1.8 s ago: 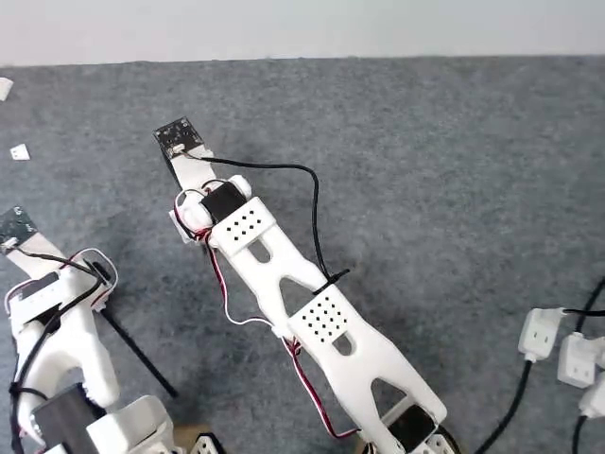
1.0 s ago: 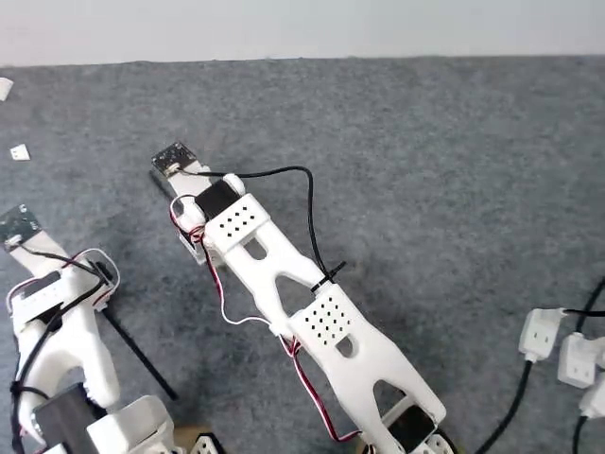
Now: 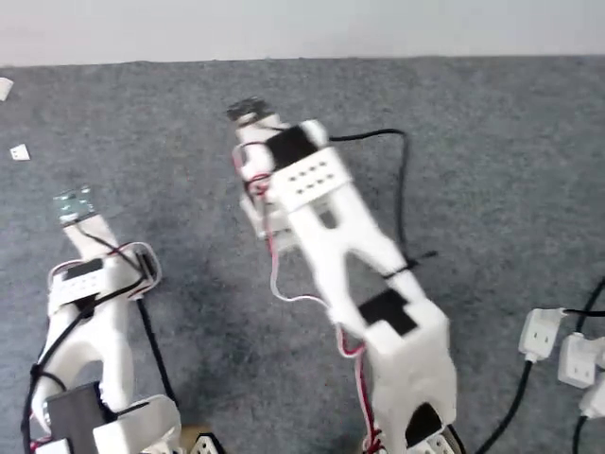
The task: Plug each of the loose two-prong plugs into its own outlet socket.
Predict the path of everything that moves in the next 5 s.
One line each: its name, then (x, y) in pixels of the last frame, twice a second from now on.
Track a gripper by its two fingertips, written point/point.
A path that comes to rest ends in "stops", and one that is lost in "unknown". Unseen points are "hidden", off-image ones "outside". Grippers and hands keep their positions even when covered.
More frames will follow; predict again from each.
white outlet socket with black cord: (129, 269) (204, 258) (244, 252) (253, 254) stops
white two-prong plug with black cord: (283, 240) (358, 273) (396, 295) (403, 302) (408, 304) (421, 302) stops
left gripper: (117, 273)/(143, 263) (192, 261)/(219, 256) (231, 253)/(260, 251) (237, 256)/(272, 257) (220, 269)/(278, 274) (147, 296)/(206, 282) (119, 306)/(178, 286) stops
right gripper: (275, 243)/(289, 236) (350, 275)/(365, 269) (388, 294)/(404, 290) (394, 299)/(410, 296) (399, 302)/(415, 298) (412, 302)/(428, 298) (417, 305)/(434, 300) (416, 306)/(436, 300) (416, 296)/(448, 288) (410, 291)/(440, 278) (411, 301)/(439, 285)

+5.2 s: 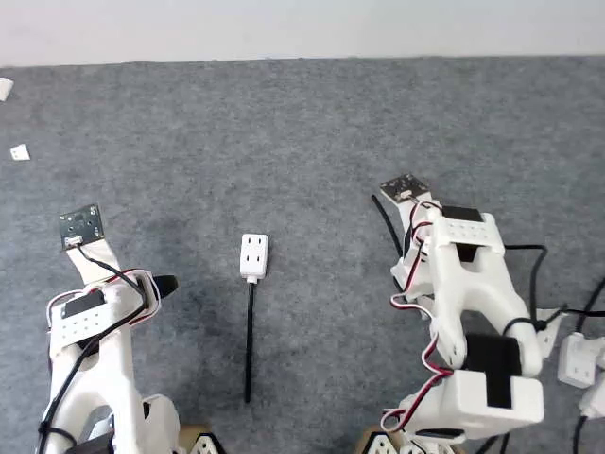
white two-prong plug with black cord: (424, 304) (424, 307) (419, 310) (412, 301) (331, 301) (300, 315) (288, 321) (285, 322) (293, 322) (321, 314) (352, 296)
left gripper: (118, 304)/(178, 283) (118, 304)/(178, 283) (118, 304)/(178, 283) (123, 303)/(182, 285) (148, 308)/(207, 320) (168, 309)/(220, 333) (186, 313)/(230, 349) (200, 327)/(242, 366) (204, 342)/(251, 376) (190, 328)/(247, 348) (182, 324)/(240, 338)
right gripper: (411, 305)/(439, 288) (411, 311)/(433, 295) (409, 312)/(424, 300) (403, 304)/(418, 293) (323, 305)/(338, 294) (294, 321)/(308, 309) (281, 327)/(296, 314) (278, 328)/(293, 315) (287, 327)/(301, 315) (314, 320)/(328, 308) (352, 300)/(374, 288)

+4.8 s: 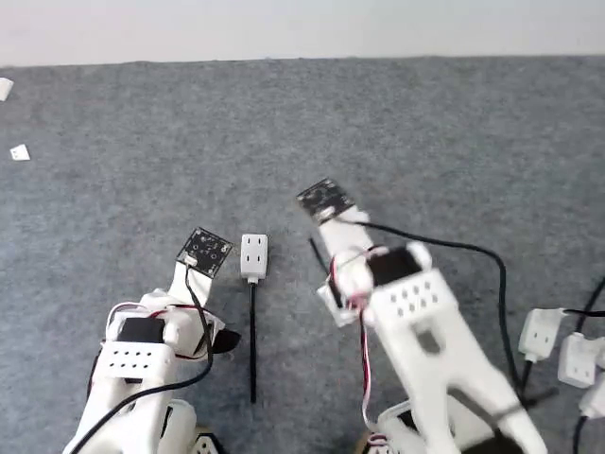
white two-prong plug with black cord: (353, 302) (352, 290) (348, 289) (346, 290) (345, 291) (343, 293) (345, 295) (346, 298) (349, 302) stops
right gripper: (345, 305)/(361, 295) (360, 294)/(389, 280) (364, 289)/(396, 276) (356, 294)/(387, 279) (348, 299)/(379, 282) (341, 303)/(371, 284) (339, 304)/(368, 284) (336, 304)/(364, 285) (337, 306)/(358, 290) (339, 308)/(354, 295) (339, 308)/(354, 295)

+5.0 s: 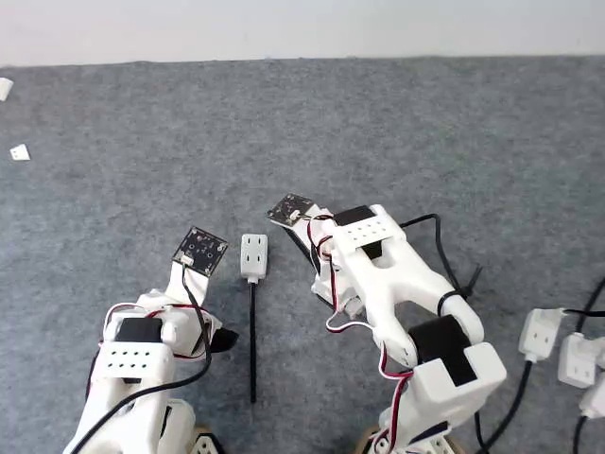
white two-prong plug with black cord: (350, 304) (348, 304) (334, 288) (303, 290) (286, 304) (284, 306) (275, 280) (262, 243) (259, 236) (255, 228) (254, 232)
left gripper: (181, 323)/(238, 337) (181, 323)/(238, 337) (180, 316)/(239, 327) (182, 309)/(241, 323) (187, 315)/(243, 336) (192, 323)/(245, 350) (185, 318)/(241, 335) (171, 303)/(235, 302) (167, 302)/(230, 297) (162, 301)/(226, 293) (160, 301)/(223, 292)
right gripper: (339, 308)/(354, 295) (339, 308)/(353, 295) (325, 293)/(340, 281) (296, 295)/(310, 283) (279, 310)/(293, 298) (277, 311)/(291, 299) (268, 285)/(284, 275) (254, 248)/(271, 241) (251, 240)/(268, 234) (248, 233)/(265, 227) (246, 236)/(263, 230)

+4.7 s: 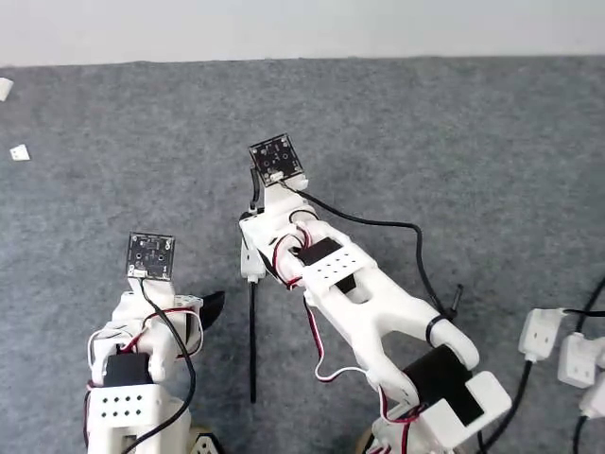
white outlet socket with black cord: (253, 257) (252, 263) (251, 269) (251, 274) (248, 278) (248, 278) (254, 275) (284, 262) (382, 242) (507, 251) (535, 270)
white two-prong plug with black cord: (254, 225) (254, 236) (253, 247) (252, 257) (250, 262) (246, 264) (250, 260) (279, 247) (379, 222) (508, 235) (530, 252)
left gripper: (161, 301)/(224, 291) (160, 301)/(223, 292) (159, 301)/(222, 292) (158, 302)/(221, 292) (158, 302)/(221, 292) (144, 298)/(206, 283) (129, 292)/(188, 270) (129, 292)/(188, 270) (128, 291)/(188, 269) stops
right gripper: (247, 230)/(264, 224) (246, 241)/(263, 234) (245, 251)/(262, 244) (245, 262)/(261, 254) (241, 267)/(258, 259) (237, 270)/(254, 262) (242, 266)/(259, 259) (272, 252)/(289, 245) (372, 226)/(389, 222) (500, 235)/(518, 237) (523, 250)/(541, 255)

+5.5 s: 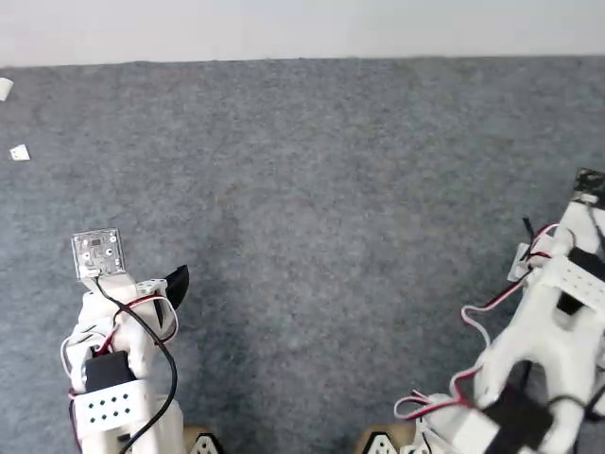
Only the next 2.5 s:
white two-prong plug with black cord: (528, 253) (520, 252) (512, 252) stops
left gripper: (127, 288)/(186, 266) (128, 291)/(188, 269) (130, 294)/(189, 272) (134, 302)/(193, 285) (142, 318)/(199, 310) (143, 320)/(193, 314)
right gripper: (521, 253)/(550, 263) (507, 273)/(539, 283) (493, 293)/(527, 303) (480, 309)/(511, 317) (466, 321)/(488, 323) (458, 323)/(473, 323)

